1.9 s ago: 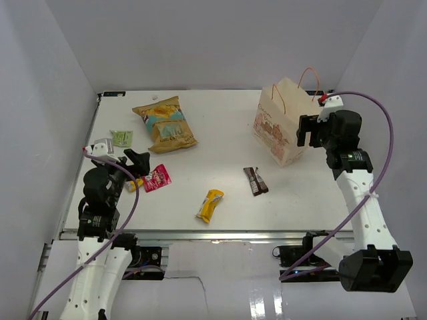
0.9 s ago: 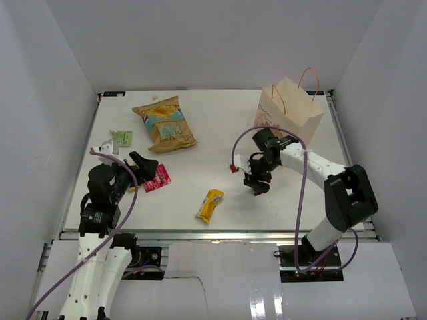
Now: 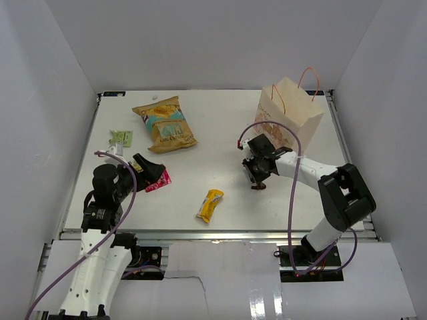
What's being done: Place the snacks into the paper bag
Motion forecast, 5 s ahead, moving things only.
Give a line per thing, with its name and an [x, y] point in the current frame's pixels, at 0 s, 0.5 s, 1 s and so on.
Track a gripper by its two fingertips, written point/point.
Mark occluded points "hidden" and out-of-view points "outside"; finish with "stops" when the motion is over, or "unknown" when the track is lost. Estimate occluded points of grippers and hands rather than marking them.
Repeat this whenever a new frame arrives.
brown snack bar: [254, 176] [235, 158] [271, 86] [287, 105] hidden hidden hidden hidden hidden hidden hidden
yellow snack bar: [210, 205] [210, 205] [211, 205] [214, 204] [218, 201] [224, 190] [230, 180] [232, 177] [235, 163] [276, 84] [293, 94]
robot's left gripper: [148, 173]/[164, 166] [170, 191]/[184, 183] [187, 205]/[202, 200] [204, 205]/[220, 204] [212, 203]/[217, 203] [218, 194]/[221, 194] [227, 180]/[229, 181] [228, 180]/[231, 180] [221, 174]/[236, 176] [193, 171]/[210, 169] [179, 171]/[195, 163]
robot's right gripper: [254, 180]/[256, 179] [240, 160]/[240, 159] [281, 80]/[282, 79] [298, 98]/[301, 97] [279, 115]/[296, 101] [262, 130]/[269, 108] [238, 162]/[250, 156] [234, 167]/[243, 168] [237, 157]/[237, 157] [281, 75]/[281, 74] [300, 87]/[300, 87]

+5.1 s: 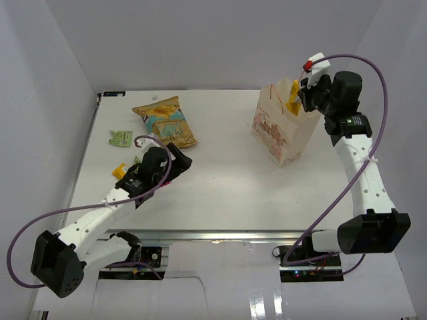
tan and teal chip bag: [166, 125] [166, 125] [166, 125] [166, 125] [168, 127] [170, 131] [179, 143] [191, 156] [191, 160] [191, 162] [219, 106]
robot's left gripper: [176, 170]/[191, 160] [163, 151]/[172, 135] [141, 116]/[157, 106] [134, 119]/[149, 110] [144, 118]/[152, 111] [151, 119]/[152, 119] [163, 113]/[164, 113] [184, 134]/[184, 135] [183, 139]/[184, 139] [181, 139]/[184, 141] [154, 126]/[170, 131]
robot's right gripper: [299, 92]/[300, 91] [286, 99]/[308, 83] [277, 109]/[294, 89] [273, 116]/[289, 96] [272, 118]/[286, 98] [266, 123]/[277, 102] [221, 137]/[230, 119] [211, 139]/[215, 121] [206, 156]/[208, 139] [206, 149]/[206, 148] [243, 100]/[243, 99]

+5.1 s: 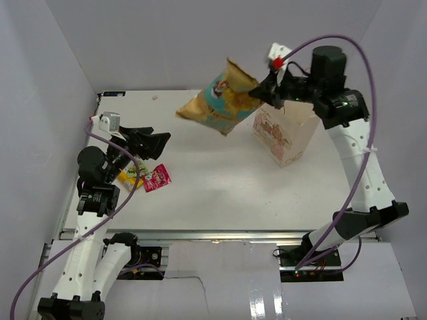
tan and teal chip bag: [223, 99] [293, 31] [307, 63] [307, 75] [303, 90] [292, 107] [290, 111] stops
red snack packet: [156, 178] [156, 178] [156, 178] [156, 178] [156, 178] [156, 178] [156, 178] [156, 178] [154, 181] [150, 185] [160, 177]
robot's left gripper: [153, 127]/[169, 132] [154, 152]/[170, 152] [154, 158]/[170, 157] [155, 161]/[171, 159] [155, 161]/[171, 159] [155, 163]/[171, 160] [152, 179]/[166, 169] [151, 171]/[167, 160] [152, 178]/[167, 171] [158, 177]/[158, 177] [168, 165]/[168, 165]
robot's right gripper: [248, 93]/[248, 93] [323, 37]/[324, 36] [334, 67]/[334, 67] [334, 77]/[334, 77] [329, 89]/[329, 89] [317, 97]/[336, 84] [294, 86]/[313, 66] [262, 127]/[271, 109] [261, 131]/[271, 113] [260, 131]/[269, 113] [254, 136]/[262, 118]

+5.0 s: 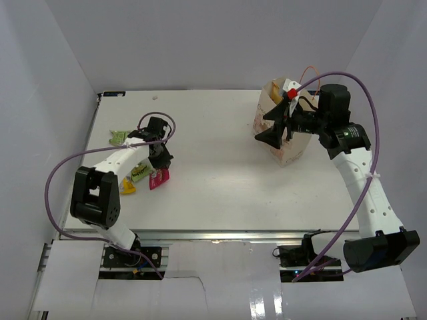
red snack packet: [159, 177] [171, 174] [171, 174] [173, 174] [185, 175] [199, 174] [208, 177] [261, 95] [289, 89] [298, 99] hidden
robot's left gripper: [167, 167]/[167, 167] [177, 158]/[179, 157] [148, 179]/[165, 168] [161, 175]/[169, 172] [176, 176]/[176, 176] [191, 173]/[191, 173] [190, 168]/[197, 166] [164, 160]/[180, 153] [157, 171]/[173, 162] [155, 174]/[172, 164] [145, 177]/[161, 164]
robot's right gripper: [255, 136]/[262, 117] [226, 170]/[230, 155] [216, 177]/[222, 163] [216, 178]/[222, 162] [216, 185]/[220, 171] [204, 174]/[215, 167] [208, 173]/[208, 173] [261, 95]/[262, 95] [305, 77]/[305, 77] [299, 100]/[307, 94] [295, 88]/[313, 72]

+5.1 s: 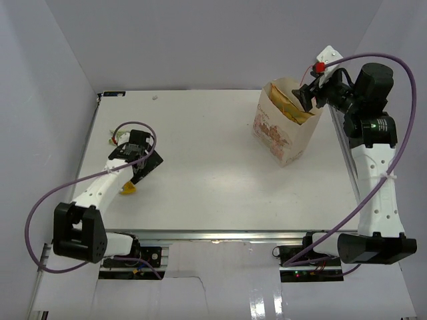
green snack packet: hidden [141, 171] [147, 171] [171, 171] [202, 174] [204, 167] [218, 145] [274, 61] [291, 87] hidden hidden
robot's left gripper: [140, 177]/[157, 164] [130, 162]/[148, 155] [140, 166]/[145, 165] [169, 164]/[171, 163] [200, 171]/[201, 170] [204, 164]/[205, 164] [193, 149]/[205, 147] [162, 168]/[179, 161] [156, 175]/[174, 167] [153, 180]/[171, 170] [127, 186]/[145, 174]
robot's right gripper: [293, 90]/[311, 73] [279, 119]/[291, 102] [269, 128]/[277, 111] [230, 167]/[234, 152] [209, 169]/[219, 162] [207, 175]/[209, 174] [213, 166]/[213, 166] [276, 71]/[277, 71] [295, 96]/[295, 96] [286, 114]/[296, 106] [301, 88]/[314, 79]

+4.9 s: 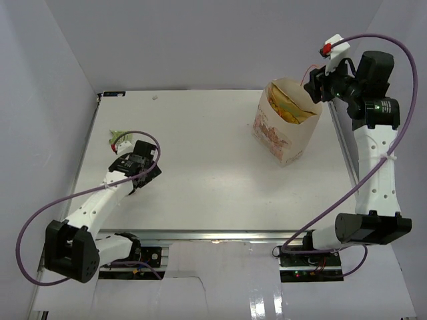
yellow snack bar: hidden [129, 178] [142, 169] [191, 158] [211, 161] [215, 161] [220, 151] [254, 109] [304, 57] hidden hidden
robot's left gripper: [133, 186]/[151, 174] [122, 184]/[137, 179] [141, 175]/[145, 174] [192, 167]/[194, 167] [212, 171]/[214, 171] [215, 169]/[217, 169] [213, 169]/[221, 169] [198, 154]/[212, 160] [189, 166]/[205, 167] [163, 161]/[178, 150] [129, 149]/[138, 132]
robot's right gripper: [304, 86]/[317, 77] [288, 104]/[298, 96] [255, 126]/[260, 114] [219, 151]/[226, 144] [205, 156]/[213, 155] [209, 155]/[219, 153] [213, 154]/[214, 154] [250, 85]/[251, 85] [297, 60]/[298, 59] [282, 95]/[286, 91] [289, 90]/[296, 82]

